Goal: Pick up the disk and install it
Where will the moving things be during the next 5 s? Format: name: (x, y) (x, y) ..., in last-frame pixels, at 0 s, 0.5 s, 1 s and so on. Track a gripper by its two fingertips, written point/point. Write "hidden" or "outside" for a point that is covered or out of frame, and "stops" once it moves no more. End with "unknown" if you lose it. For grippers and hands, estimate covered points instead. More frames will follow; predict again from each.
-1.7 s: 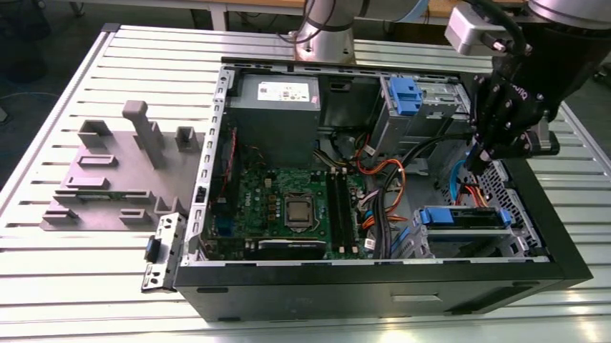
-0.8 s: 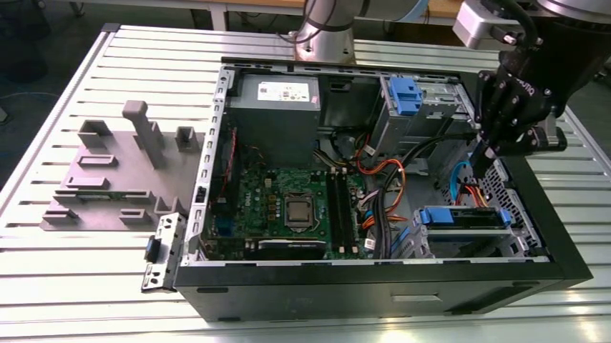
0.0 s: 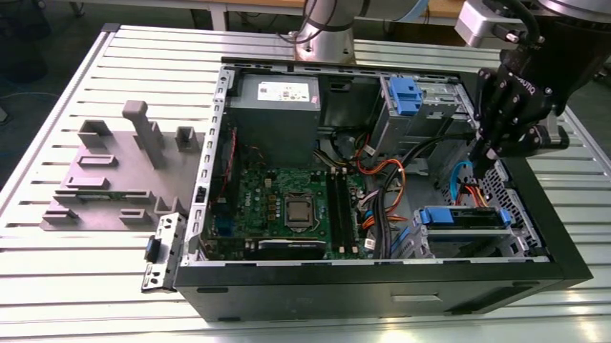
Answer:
gripper: (478, 162)/(481, 166) (476, 158)/(483, 170) (476, 158)/(483, 170) (476, 158)/(483, 170) (477, 161)/(484, 173) stops

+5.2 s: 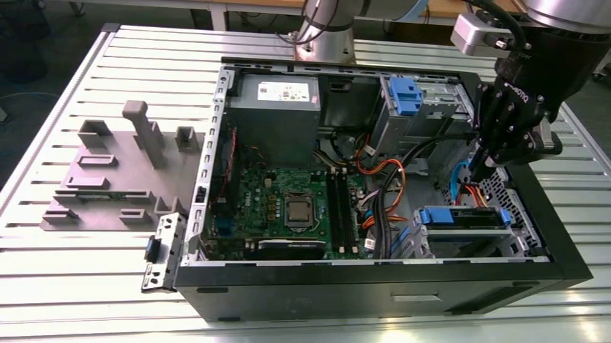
gripper: (478, 172)/(480, 175) (476, 172)/(478, 176) (472, 170)/(474, 174) (472, 170)/(474, 174) (472, 170)/(474, 174) (472, 170)/(474, 174) (471, 169)/(473, 173) (469, 168)/(471, 172) (468, 170)/(470, 174) (469, 175)/(471, 178) (471, 182)/(473, 186)

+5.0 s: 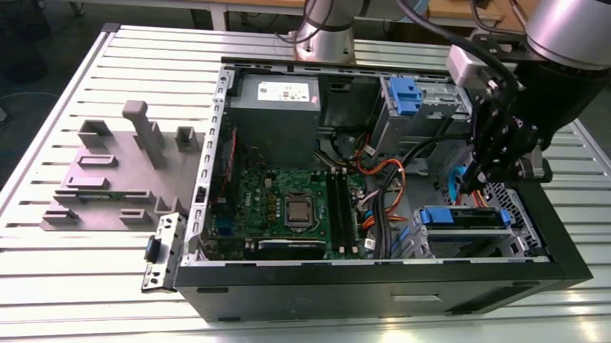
gripper: (471, 182)/(473, 186) (472, 186)/(474, 190) (472, 189)/(474, 193) (471, 190)/(473, 194) (471, 190)/(472, 194) (472, 191)/(473, 196) (474, 196)/(475, 200) stops

